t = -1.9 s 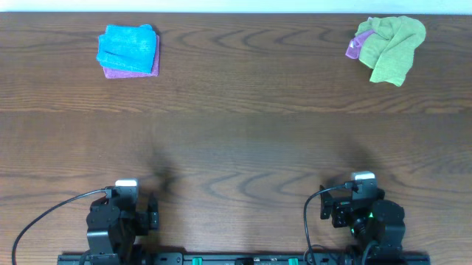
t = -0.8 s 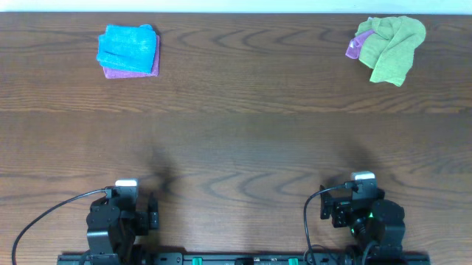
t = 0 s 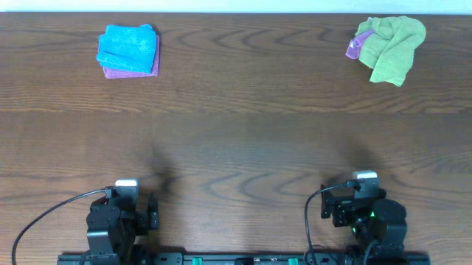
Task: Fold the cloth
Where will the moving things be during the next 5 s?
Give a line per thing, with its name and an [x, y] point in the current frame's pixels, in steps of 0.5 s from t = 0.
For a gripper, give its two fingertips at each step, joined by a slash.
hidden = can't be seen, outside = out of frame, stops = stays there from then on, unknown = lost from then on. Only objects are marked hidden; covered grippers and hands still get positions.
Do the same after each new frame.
green cloth: [393, 49] [393, 49] [393, 49] [393, 49] [393, 49] [393, 49] [392, 49] [389, 49] [386, 52] [344, 82] [276, 135]
robot's right gripper: [322, 186]/[359, 183] [346, 141]/[387, 146] [385, 70]/[425, 84] [389, 50]/[425, 60] [394, 24]/[430, 32] [381, 41]/[408, 53] [380, 47]/[401, 57] [388, 58]/[388, 58] [414, 26]/[414, 26] [357, 66]/[357, 66] [271, 122]/[271, 122]

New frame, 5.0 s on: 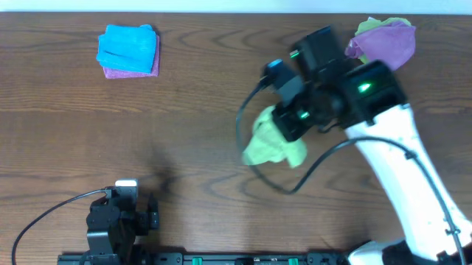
green cloth: [276, 135] [204, 136] [209, 127] [258, 119] stops
robot's left gripper: [113, 194]/[152, 195] [111, 194]/[150, 194] [113, 190]/[151, 191] [135, 184]/[171, 192] [147, 170]/[180, 175] [176, 165]/[198, 151] [192, 146]/[208, 128] [207, 145]/[223, 128] [207, 142]/[223, 126] [202, 142]/[221, 128] [207, 137]/[225, 126]
robot's right gripper: [271, 122]/[271, 122] [204, 105]/[204, 105] [225, 102]/[225, 102] [316, 78]/[359, 70] [320, 108]/[352, 112] [303, 128]/[327, 134] [301, 132]/[325, 139] stops

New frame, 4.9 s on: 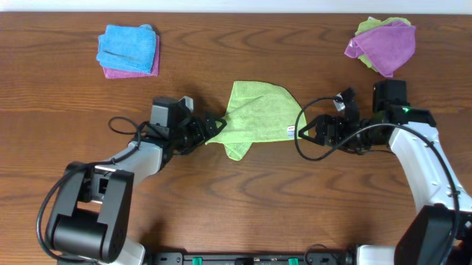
green cloth: [258, 119] [256, 119] [258, 119] [259, 119] [259, 119] [258, 119] [258, 119] [244, 103] [240, 82] [242, 66] [247, 52]
robot's left gripper: [206, 137]/[226, 124] [213, 138]/[214, 138] [220, 137]/[220, 136] [224, 139]/[224, 139] [225, 137]/[226, 137] [227, 137]/[227, 137] [226, 137]/[227, 137] [209, 77]/[210, 77] [204, 48]/[204, 48] [205, 14]/[205, 14] [210, 19]/[210, 18]
robot's right gripper: [300, 133]/[322, 140] [302, 133]/[326, 140] [300, 140]/[322, 147] [301, 132]/[320, 141] [288, 128]/[305, 137] [290, 129]/[299, 134] [298, 132]/[298, 132] [309, 97]/[309, 97] [309, 53]/[309, 53] [311, 17]/[311, 17] [311, 23]/[311, 23]

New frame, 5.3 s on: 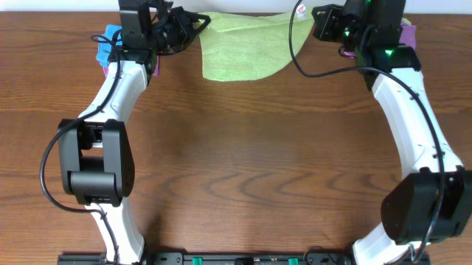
green cloth: [249, 45] [250, 61] [253, 83] [252, 101] [250, 107] [248, 111] [246, 116] [246, 111] [245, 107] stops
robot's left gripper: [209, 20]/[210, 19] [217, 49]/[217, 48] [210, 91]/[210, 91] [214, 120]/[215, 120] [215, 153]/[216, 153] [213, 172]/[214, 172] [215, 142]/[216, 142] [209, 118]/[209, 118] [200, 100]/[201, 99] stops
robot's right gripper: [313, 12]/[313, 12] [310, 51]/[310, 51] [310, 77]/[310, 77] [305, 101]/[305, 101] [306, 134]/[306, 134] [300, 150]/[300, 150] [300, 118]/[300, 118] [298, 104]/[298, 104] [294, 93]/[294, 93] stops

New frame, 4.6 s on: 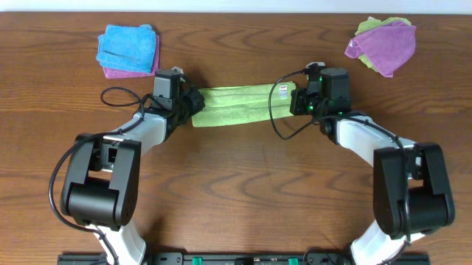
green cloth: [243, 105] [243, 104] [240, 104] [239, 104] [239, 104] [239, 104] [239, 104] [239, 104] [238, 102] [233, 103] [220, 105]
robot's left gripper: [201, 97]/[202, 97] [201, 98]/[202, 97] [192, 96]/[211, 86] [185, 92]/[202, 84] [208, 100]/[213, 98] [205, 103]/[209, 101] stops
robot's right gripper: [293, 92]/[293, 92] [292, 93]/[292, 93] [288, 96]/[302, 96] [292, 99]/[311, 102] [285, 101]/[303, 112] [281, 98]/[296, 112] [277, 100]/[291, 114] [270, 96]/[280, 106] [276, 99]/[276, 99] [255, 94]/[255, 94] [226, 101]/[226, 101]

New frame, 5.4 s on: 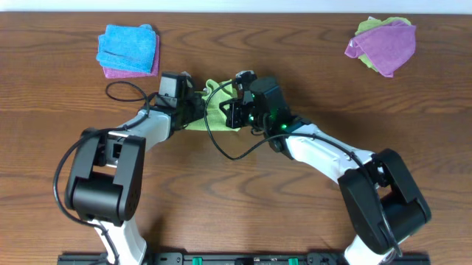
robot's left gripper: [202, 106]/[203, 106] [188, 94]/[188, 94] [179, 91]/[180, 91] [171, 92]/[171, 92] [161, 89]/[162, 89] [161, 88]/[161, 88] [148, 90]/[157, 86] [140, 112]/[161, 95] [162, 137]/[175, 117] [174, 140]/[187, 119] [179, 135]/[192, 112]
robot's right gripper: [220, 106]/[220, 106] [221, 104]/[221, 104] [210, 98]/[210, 98] [192, 108]/[192, 108] [191, 118]/[191, 118] [176, 123]/[191, 116] [165, 109]/[192, 97] [224, 99]/[254, 93] [279, 131]/[313, 122] [293, 162]/[325, 157] [293, 164]/[324, 160]

